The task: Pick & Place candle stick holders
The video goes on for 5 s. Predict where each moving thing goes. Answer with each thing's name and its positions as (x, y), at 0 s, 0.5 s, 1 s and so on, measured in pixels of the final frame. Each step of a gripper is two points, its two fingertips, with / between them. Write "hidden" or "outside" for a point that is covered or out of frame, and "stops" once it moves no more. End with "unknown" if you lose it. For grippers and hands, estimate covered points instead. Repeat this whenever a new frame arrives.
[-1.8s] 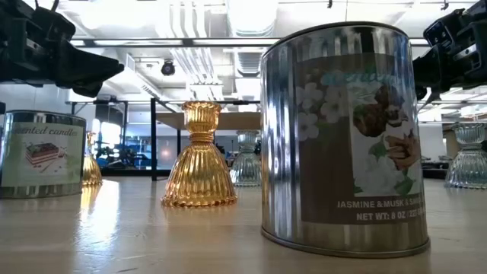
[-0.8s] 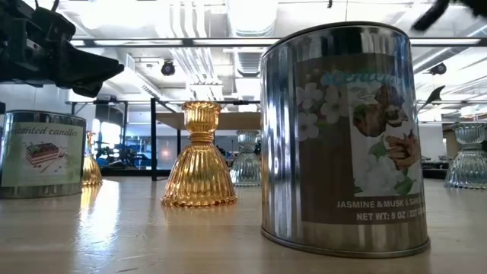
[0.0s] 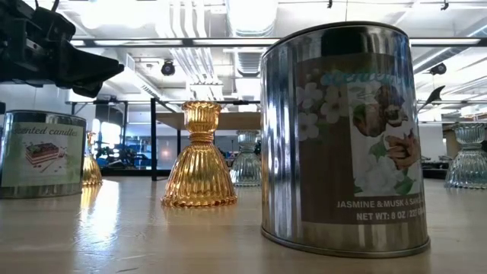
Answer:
robot's right gripper: outside outside (446, 15)/(446, 18) (418, 38)/(418, 41) (457, 77)/(459, 78) (387, 64)/(388, 66) (331, 42)/(332, 47) (325, 60)/(331, 83) (330, 19)/(338, 47) outside/(428, 33) outside/(485, 13)

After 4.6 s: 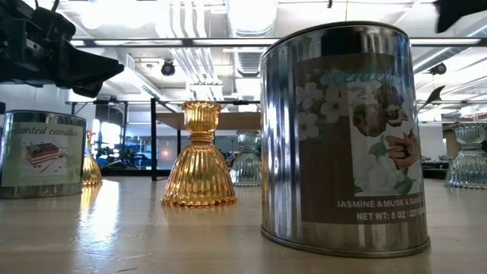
robot's left gripper: (120, 72)/(115, 69) (120, 72)/(115, 69) (127, 79)/(126, 77) stops
robot's right gripper: outside/(439, 31) outside outside outside outside outside outside outside outside outside outside

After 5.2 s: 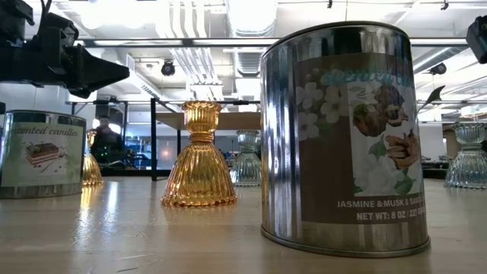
silver candle tin: hidden hidden hidden (466, 53) hidden hidden hidden (272, 96) stops
robot's right gripper: outside outside outside outside (353, 33)/(359, 58) (284, 71)/(298, 84) (268, 90)/(283, 99) (264, 93)/(278, 101) (263, 94)/(279, 101) (265, 85)/(280, 92) (267, 46)/(282, 57)

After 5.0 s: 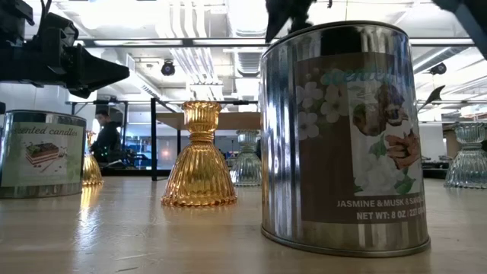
robot's right gripper: (267, 46)/(282, 57) (283, 2)/(297, 13) (294, 24)/(300, 28) (289, 59)/(289, 59) (287, 79)/(287, 79) (277, 91)/(277, 91) (277, 90)/(277, 90) (269, 94)/(269, 94) (263, 94)/(263, 94) (265, 93)/(265, 93) (262, 98)/(262, 98)

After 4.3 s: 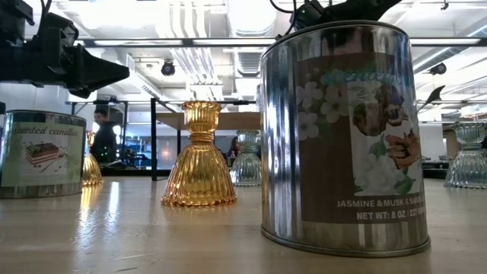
robot's right gripper: (264, 93)/(264, 93) (265, 93)/(265, 93) (260, 98)/(260, 98) (286, 55)/(286, 55) (342, 38)/(342, 38) (397, 52)/(398, 54) (416, 90)/(405, 108) (392, 111)/(390, 133) (410, 140)/(396, 155) (383, 155)/(380, 158) (364, 168)/(369, 170)

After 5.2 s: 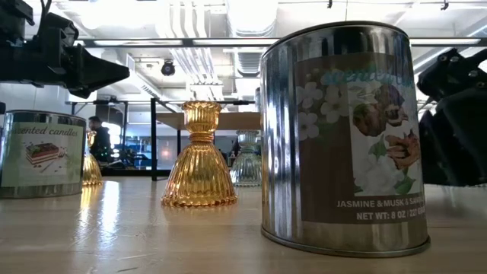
candle tin with dark label: hidden hidden hidden hidden hidden hidden hidden (261, 77) (264, 82) (267, 87) (269, 88)
robot's right gripper: (353, 174)/(362, 174) (324, 169)/(345, 168) (300, 163)/(326, 166) (283, 171)/(308, 175) (281, 127)/(303, 136) (262, 67)/(277, 80) (248, 81)/(263, 92) (247, 96)/(263, 106) (251, 102)/(268, 110) (254, 104)/(272, 112) (254, 107)/(275, 114)

